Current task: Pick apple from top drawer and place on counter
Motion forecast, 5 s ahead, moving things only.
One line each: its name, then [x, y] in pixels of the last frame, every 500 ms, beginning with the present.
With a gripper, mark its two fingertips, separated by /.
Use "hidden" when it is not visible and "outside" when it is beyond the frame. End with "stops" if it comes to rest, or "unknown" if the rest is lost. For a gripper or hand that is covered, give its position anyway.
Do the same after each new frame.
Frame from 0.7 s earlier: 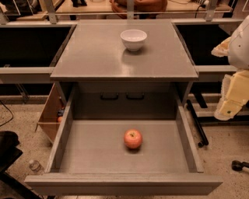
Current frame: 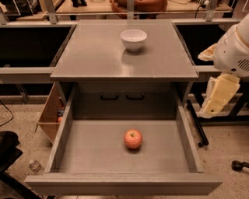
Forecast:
red apple: [133, 139] [133, 139] [133, 139] [133, 139] [133, 139] [133, 139] [133, 139] [132, 140] [128, 139] [125, 130] [123, 99]
robot gripper: [199, 57]/[202, 115] [178, 73]/[175, 123] [157, 89]/[147, 130] [156, 86]/[144, 127] [153, 92]/[142, 133] [148, 106]/[141, 146] [140, 115]/[138, 156] [130, 126]/[129, 154] [124, 129]/[123, 151] [120, 120]/[119, 141] [119, 89]/[117, 110]

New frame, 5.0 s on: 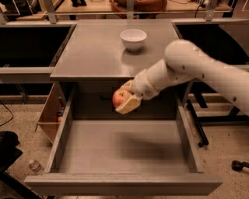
red apple: [123, 99] [109, 71] [92, 50] [76, 37] [78, 45] [82, 54] stops
robot gripper: [119, 89]/[117, 110] [107, 62]/[104, 82] [89, 41]/[85, 59] [73, 29]/[67, 45] [75, 38]/[70, 53] [79, 46]/[75, 61] [79, 46]/[75, 61] [79, 46]/[75, 61] [79, 46]/[75, 62] [80, 44]/[74, 64] [80, 40]/[71, 64]

